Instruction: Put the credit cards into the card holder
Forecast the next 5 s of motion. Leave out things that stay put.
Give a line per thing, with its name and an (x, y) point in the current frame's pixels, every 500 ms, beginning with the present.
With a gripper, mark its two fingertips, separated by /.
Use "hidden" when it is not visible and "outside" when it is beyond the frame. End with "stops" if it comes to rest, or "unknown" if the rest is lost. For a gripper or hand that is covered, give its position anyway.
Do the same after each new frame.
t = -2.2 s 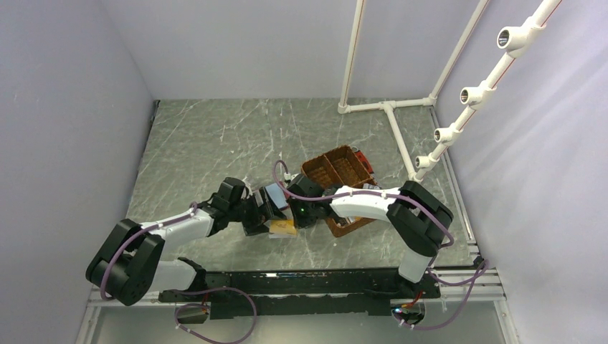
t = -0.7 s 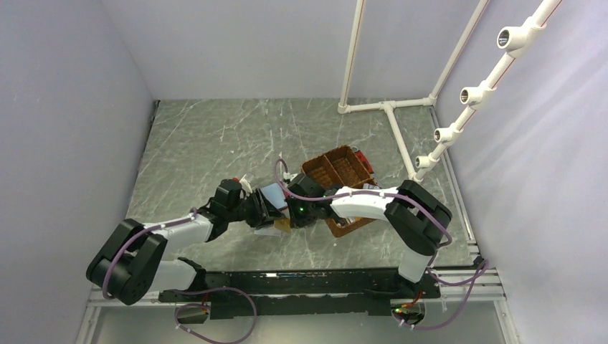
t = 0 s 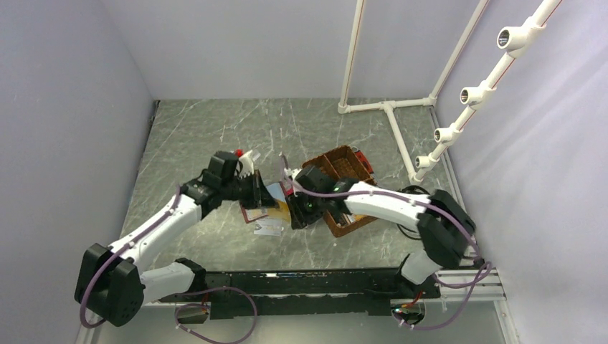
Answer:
orange credit card: (277, 211) (277, 215) (277, 218) (274, 203) (273, 198) (273, 199) (274, 200) (274, 201) (271, 200) stops
robot's left gripper: (278, 205)/(278, 205) (280, 217)/(280, 217) (279, 216)/(279, 217) (236, 194)/(244, 188) (237, 201)/(251, 192) (243, 207)/(249, 203) stops
robot's right gripper: (293, 226)/(301, 222) (290, 218)/(296, 209) (290, 223)/(290, 223) (280, 200)/(280, 200) (279, 200)/(279, 200) (280, 199)/(280, 199) (281, 199)/(281, 199) (281, 203)/(281, 203) (277, 202)/(277, 202) stops

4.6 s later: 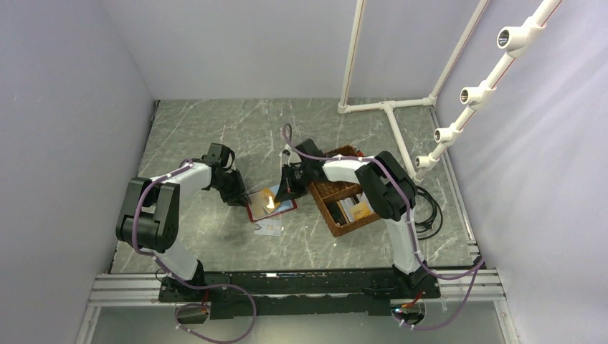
orange credit card: (268, 200) (267, 199) (267, 199) (265, 198) (264, 198) (261, 199) (259, 202) stops
robot's left gripper: (246, 205)/(251, 203) (245, 205)/(250, 202) (244, 205)/(248, 202) (244, 205)/(248, 203) (234, 210)/(246, 202) (241, 214)/(244, 212) (241, 214)/(243, 212) (242, 211)/(243, 209) (225, 212)/(238, 201) (241, 227)/(253, 218) (245, 227)/(258, 217)
robot's right gripper: (275, 201)/(275, 201) (276, 200)/(276, 200) (277, 198)/(277, 198) (274, 200)/(275, 200) (271, 201)/(271, 201) (265, 206)/(268, 206) (262, 207)/(272, 203) (252, 212)/(260, 205) (268, 214)/(279, 206) (278, 225)/(278, 225) (278, 227)/(278, 227)

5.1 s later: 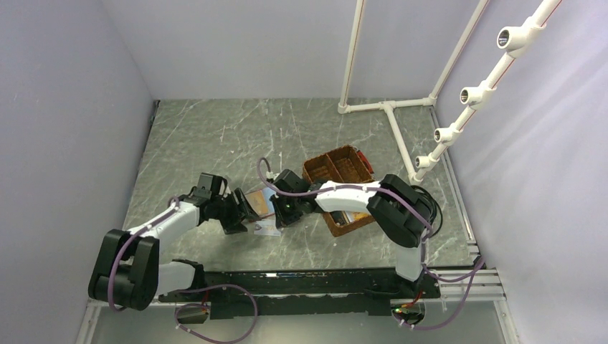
robot's left gripper: (247, 228)/(260, 218) (250, 229)/(265, 220) (245, 229)/(260, 220) (244, 229)/(259, 219) (251, 228)/(265, 219) (256, 226)/(269, 216) (258, 223)/(270, 212) (238, 234)/(255, 221) (252, 234)/(264, 225) (261, 232)/(271, 222) (251, 230)/(263, 220)
robot's right gripper: (278, 227)/(278, 227) (279, 228)/(280, 227) (278, 223)/(280, 222) (281, 226)/(283, 225) (280, 225)/(282, 224) (281, 226)/(282, 225) (278, 227)/(279, 227) (277, 230)/(281, 227) (290, 235)/(296, 232) (288, 230)/(297, 225) (288, 230)/(298, 224)

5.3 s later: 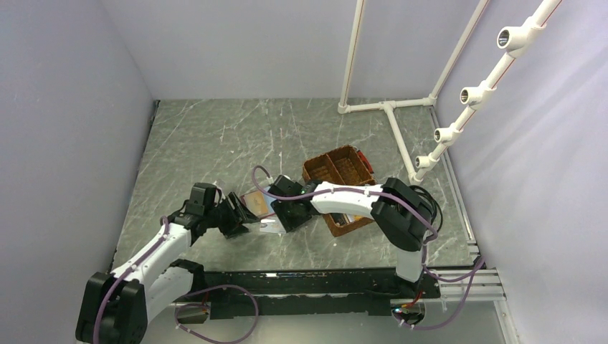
silver credit card: (273, 224) (273, 224) (273, 224) (273, 225) (272, 225) (268, 226) (265, 227) (262, 228) stops
robot's left gripper: (248, 229)/(258, 219) (246, 229)/(257, 219) (248, 227)/(256, 219) (252, 225)/(261, 216) (260, 225)/(268, 217) (261, 234)/(269, 224) (254, 222)/(265, 209) (257, 237)/(264, 228) (256, 238)/(266, 224) (255, 235)/(266, 222) (239, 231)/(252, 218)
robot's right gripper: (287, 229)/(297, 223) (288, 230)/(298, 224) (284, 232)/(295, 226) (284, 232)/(294, 226) (279, 223)/(288, 220) (271, 235)/(280, 233) (275, 227)/(284, 224) (271, 229)/(278, 227) (263, 239)/(270, 238) (276, 222)/(284, 220) (265, 232)/(272, 230)

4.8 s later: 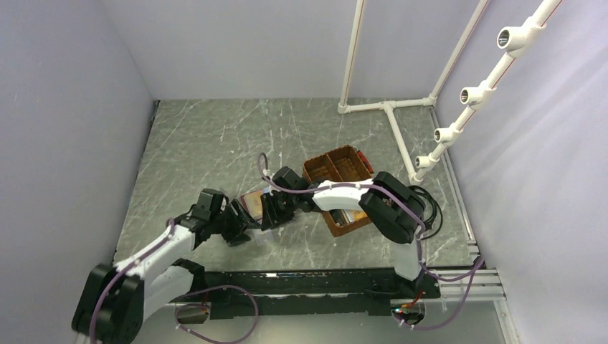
pale grey credit card: hidden hidden (368, 200) hidden hidden hidden (359, 176) (354, 179) (350, 181) (349, 183) (348, 187)
robot's left gripper: (250, 237)/(261, 226) (238, 233)/(254, 219) (245, 226)/(261, 213) (246, 224)/(262, 212) (246, 225)/(262, 212) (249, 215)/(264, 203) (285, 189)/(300, 182) (318, 176)/(329, 172) (335, 169)/(343, 166) (348, 173)/(351, 172) (350, 176)/(350, 176)
robot's right gripper: (262, 229)/(269, 227) (290, 195)/(302, 192) (368, 193)/(386, 198) (361, 202)/(383, 205) (358, 196)/(380, 198) (361, 192)/(375, 194) (356, 182)/(370, 184) (347, 182)/(359, 183) (342, 185)/(353, 184) (342, 186)/(353, 186) (344, 191)/(355, 191)

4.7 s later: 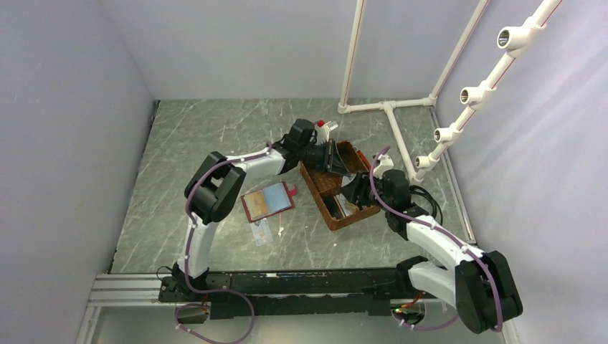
pale grey credit card: (349, 185) (347, 188) (343, 193) (337, 192) (340, 189) (341, 188) (340, 189) (339, 189) (339, 189) hidden hidden
robot's left gripper: (349, 174)/(350, 174) (350, 177)/(350, 177) (344, 181)/(344, 181) (335, 179)/(335, 179) (341, 177)/(341, 177) (342, 178)/(342, 178) (341, 180)/(341, 180) stops
robot's right gripper: (342, 188)/(354, 188) (344, 194)/(360, 195) (349, 193)/(365, 195) (340, 193)/(357, 197) (333, 194)/(352, 197) (340, 194)/(342, 194) (344, 195)/(351, 196) (335, 199)/(348, 198) (337, 197)/(350, 195) (338, 200)/(348, 198) (342, 200)/(353, 198)

